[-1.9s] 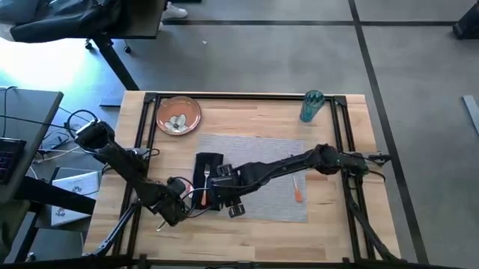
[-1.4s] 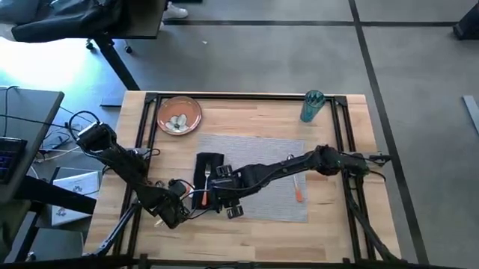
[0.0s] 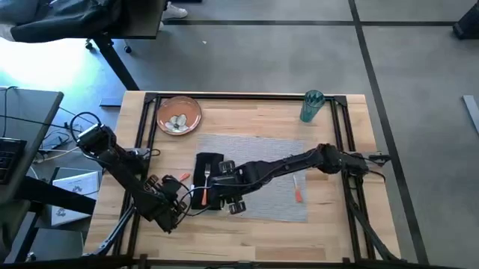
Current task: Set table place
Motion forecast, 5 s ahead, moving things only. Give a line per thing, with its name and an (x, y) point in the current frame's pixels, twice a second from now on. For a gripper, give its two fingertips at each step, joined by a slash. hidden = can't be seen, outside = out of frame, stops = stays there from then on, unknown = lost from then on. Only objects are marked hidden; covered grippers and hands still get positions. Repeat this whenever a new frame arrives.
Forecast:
orange-handled knife: (168, 191) (166, 190) (166, 190) (166, 190) (167, 190) (171, 184) stops
left gripper: (166, 204)/(177, 194) (166, 195)/(176, 186) (165, 194)/(174, 185) (165, 195)/(174, 186) (165, 194)/(174, 187) (168, 190)/(174, 186) stops
right gripper: (207, 198)/(207, 190) (211, 188)/(210, 177) (212, 185)/(211, 174) (212, 185)/(211, 174) (213, 184)/(213, 173) (225, 173)/(224, 160) (228, 164)/(228, 151) (226, 158)/(225, 145) (223, 152)/(223, 139) (229, 162)/(229, 147) (245, 176)/(245, 157)

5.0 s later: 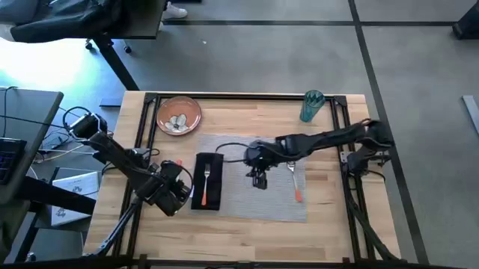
orange-handled knife: (174, 185) (177, 187) (178, 186) (178, 184) (181, 184) (183, 184) stops
gray placemat: (250, 178) (250, 178) (250, 178) (250, 178) (250, 178) (250, 178) (250, 178) (250, 178) (251, 172) (253, 153) (255, 143)
black folded napkin: (207, 182) (207, 182) (207, 182) (207, 182) (207, 182) (207, 182) (207, 182) (207, 182) (209, 177) (213, 160) (216, 151)
orange-handled fork: (206, 185) (206, 185) (206, 185) (206, 185) (206, 185) (206, 185) (206, 185) (206, 185) (207, 180) (211, 164) (216, 154)
orange-handled spoon: (295, 179) (295, 179) (295, 179) (295, 179) (295, 179) (295, 179) (295, 179) (295, 179) (295, 171) (296, 151) (296, 137)
left gripper: (171, 188)/(176, 185) (175, 186)/(180, 183) (176, 185)/(182, 182) (176, 185)/(182, 182) (179, 185)/(184, 182) (180, 186)/(186, 183) (179, 189)/(187, 185) (178, 192)/(188, 188) stops
right gripper: (245, 176)/(245, 157) (244, 183)/(244, 169) (243, 185)/(244, 173) (242, 184)/(243, 172) (242, 183)/(243, 172) (242, 183)/(243, 172) (242, 184)/(243, 172) (250, 183)/(250, 174) (253, 169)/(253, 163) (255, 147)/(255, 142) (254, 142)/(254, 133)

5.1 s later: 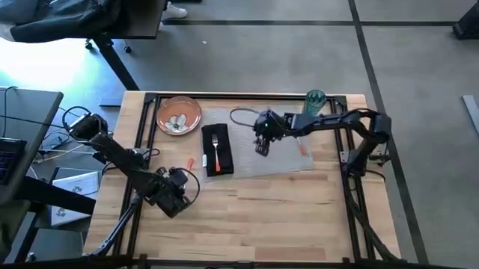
orange-handled knife: (185, 183) (186, 183) (194, 187) (203, 191) (204, 191) (204, 191) (204, 191) (204, 191) (204, 191) (207, 195) (215, 198)
left gripper: (177, 193)/(187, 188) (182, 192)/(188, 188) (191, 192)/(196, 189) (200, 193)/(204, 189) (202, 193)/(206, 189) (202, 192)/(206, 188) (202, 192)/(206, 188) (202, 192)/(205, 188) (202, 192)/(206, 188) (207, 197)/(209, 193) (219, 201)/(219, 196)
right gripper: (254, 142)/(254, 132) (250, 178)/(250, 166) (245, 185)/(246, 172) (239, 191)/(242, 179) (236, 190)/(239, 177) (234, 186)/(236, 173) (232, 186)/(233, 172) (230, 188)/(232, 174) (230, 194)/(234, 180) (233, 207)/(235, 192) (237, 204)/(238, 190)

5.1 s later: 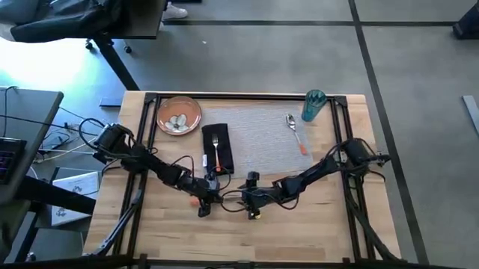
orange-handled knife: (216, 198) (216, 198) (216, 198) (216, 198) (216, 198) (216, 200) (214, 200) (214, 204) (215, 208) stops
left gripper: (222, 201)/(222, 197) (218, 201)/(218, 197) (213, 202)/(214, 195) (212, 203)/(213, 194) (213, 203)/(214, 194) (215, 203)/(215, 197) (214, 203)/(214, 199) (210, 206)/(210, 201) (206, 209)/(207, 205) stops
right gripper: (237, 203)/(238, 188) (237, 204)/(238, 190) (237, 204)/(238, 191) (237, 204)/(238, 191) (236, 201)/(237, 188) (236, 198)/(237, 186) (236, 197)/(237, 186) (237, 204)/(238, 192) (237, 211)/(239, 200) stops

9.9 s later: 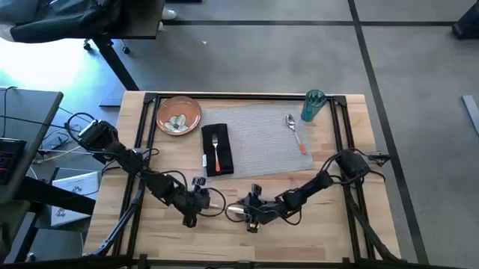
orange-handled knife: (219, 208) (219, 208) (219, 208) (220, 207) (221, 204) (223, 203) (225, 210) (226, 215) stops
left gripper: (208, 208)/(209, 203) (208, 208)/(209, 203) (211, 209)/(212, 205) (213, 210)/(214, 205) (214, 208)/(214, 203) (215, 208)/(214, 204) (222, 216)/(220, 211) (226, 218)/(223, 211) (216, 207)/(215, 196) (216, 204)/(215, 194) (218, 202)/(217, 194)
right gripper: (234, 214)/(237, 203) (233, 214)/(234, 205) (232, 214)/(233, 207) (232, 213)/(233, 208) (236, 212)/(237, 207) (239, 211)/(241, 206) (238, 207)/(240, 202) (236, 201)/(238, 195) (232, 199)/(236, 193) (229, 199)/(233, 193) (227, 200)/(229, 193)

